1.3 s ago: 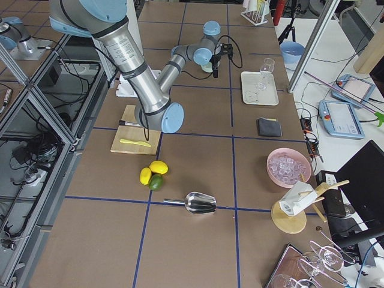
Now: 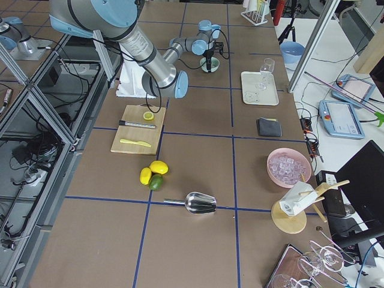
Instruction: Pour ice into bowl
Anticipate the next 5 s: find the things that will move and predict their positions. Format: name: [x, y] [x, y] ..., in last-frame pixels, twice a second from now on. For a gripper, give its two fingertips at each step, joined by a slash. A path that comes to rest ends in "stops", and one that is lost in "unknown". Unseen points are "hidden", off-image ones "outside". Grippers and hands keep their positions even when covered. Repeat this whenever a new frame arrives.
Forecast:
small pale green bowl: [210, 65] [211, 65] [211, 66] [211, 87] [211, 115] [211, 129] hidden hidden hidden hidden [205, 152]
robot's right gripper: [209, 64]/[209, 72] [208, 70]/[208, 73] [209, 72]/[209, 72] [215, 87]/[216, 88] [216, 125]/[216, 125] [209, 151]/[209, 152] [207, 167]/[207, 168] [212, 165]/[214, 180] [216, 186]/[221, 206] [217, 191]/[220, 213] [215, 183]/[217, 205]

